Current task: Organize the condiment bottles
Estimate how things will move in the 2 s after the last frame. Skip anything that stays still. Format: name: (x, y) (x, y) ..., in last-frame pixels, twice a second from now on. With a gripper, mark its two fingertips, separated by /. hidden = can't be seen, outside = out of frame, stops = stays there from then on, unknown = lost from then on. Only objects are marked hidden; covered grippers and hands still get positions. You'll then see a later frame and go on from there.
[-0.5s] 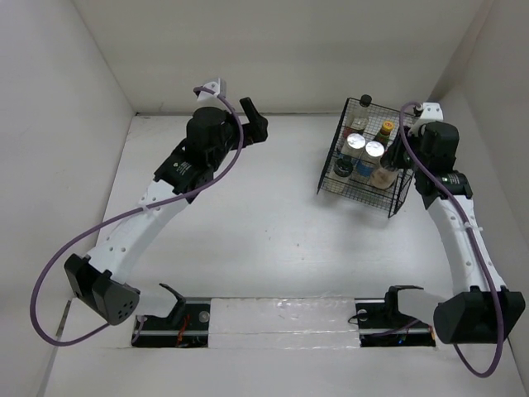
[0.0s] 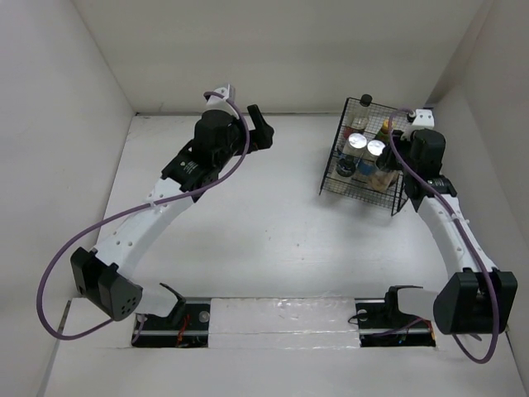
black-lidded jar of beige seasoning: (384, 175) (383, 177) (382, 178) (378, 184) (376, 188)
robot's right gripper: (384, 149)/(393, 150) (388, 149)/(397, 150) (391, 149)/(400, 150) (383, 166)/(391, 168) (366, 173)/(394, 176)

